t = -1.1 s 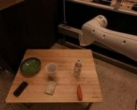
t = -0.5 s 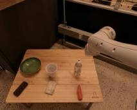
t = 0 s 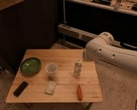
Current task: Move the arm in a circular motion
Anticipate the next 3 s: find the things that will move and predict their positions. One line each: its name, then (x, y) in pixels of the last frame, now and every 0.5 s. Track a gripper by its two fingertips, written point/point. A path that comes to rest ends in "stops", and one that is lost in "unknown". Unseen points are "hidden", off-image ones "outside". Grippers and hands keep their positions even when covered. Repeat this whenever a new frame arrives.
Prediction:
robot's right gripper: (85, 58)/(86, 58) (73, 62)/(74, 62) (66, 66)/(67, 66) (57, 65)/(58, 65) (53, 64)/(54, 64) (52, 59)/(53, 59) (58, 55)/(58, 54)

